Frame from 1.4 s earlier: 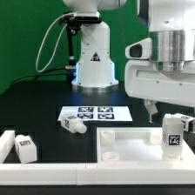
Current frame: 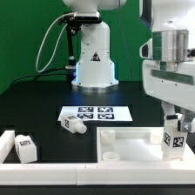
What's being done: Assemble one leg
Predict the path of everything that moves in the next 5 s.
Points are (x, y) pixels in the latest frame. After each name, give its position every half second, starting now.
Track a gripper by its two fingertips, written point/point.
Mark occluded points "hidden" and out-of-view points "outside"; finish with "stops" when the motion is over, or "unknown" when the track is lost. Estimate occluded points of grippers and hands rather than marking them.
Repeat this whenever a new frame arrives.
gripper: (173, 126)/(183, 130) (175, 126)/(182, 131) (163, 127)/outside (159, 130)/outside (168, 131)/(185, 132) (167, 130)/(180, 134) (173, 130)/(177, 134) (163, 128)/(191, 136) (158, 130)/(193, 135) (165, 130)/(193, 133) (169, 130)/(183, 134)

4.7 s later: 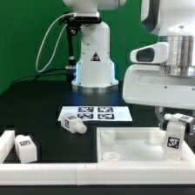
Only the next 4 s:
gripper: (169, 131)/(185, 133) (170, 130)/(181, 135) (173, 130)/(178, 135) (162, 130)/(191, 137) (157, 131)/(193, 135) (166, 134)/(193, 135) (166, 134)/(180, 137) (171, 131)/(175, 136) (171, 132)/(171, 137)

